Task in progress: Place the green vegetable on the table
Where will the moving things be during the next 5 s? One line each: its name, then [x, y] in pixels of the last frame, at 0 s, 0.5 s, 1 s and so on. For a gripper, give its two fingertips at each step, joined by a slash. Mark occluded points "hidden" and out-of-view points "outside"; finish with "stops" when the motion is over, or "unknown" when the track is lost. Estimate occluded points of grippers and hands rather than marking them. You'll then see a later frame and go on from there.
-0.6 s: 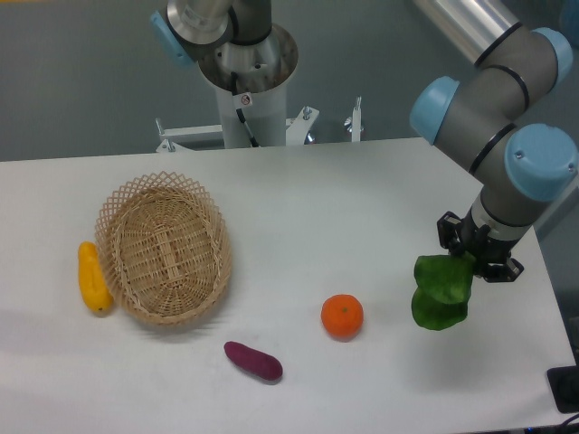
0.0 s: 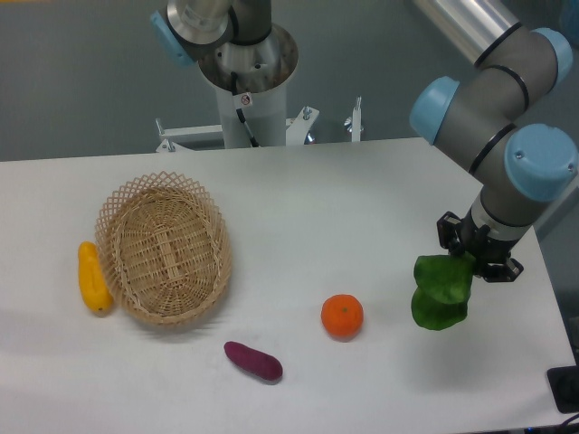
green bok choy: [446, 286] [440, 279] [430, 270] [382, 242] [349, 214] [330, 188] [319, 194] [310, 203] stops
gripper: [461, 269]/[459, 267] [461, 270]/[458, 268] [453, 258]/[450, 256] [403, 238]/[400, 235] [371, 220]/[370, 217] [351, 197]/[350, 191] [342, 200]/[334, 165] [364, 207]/[350, 167] [412, 234]/[386, 195] [470, 263]/[432, 226] [499, 286]/[454, 252]

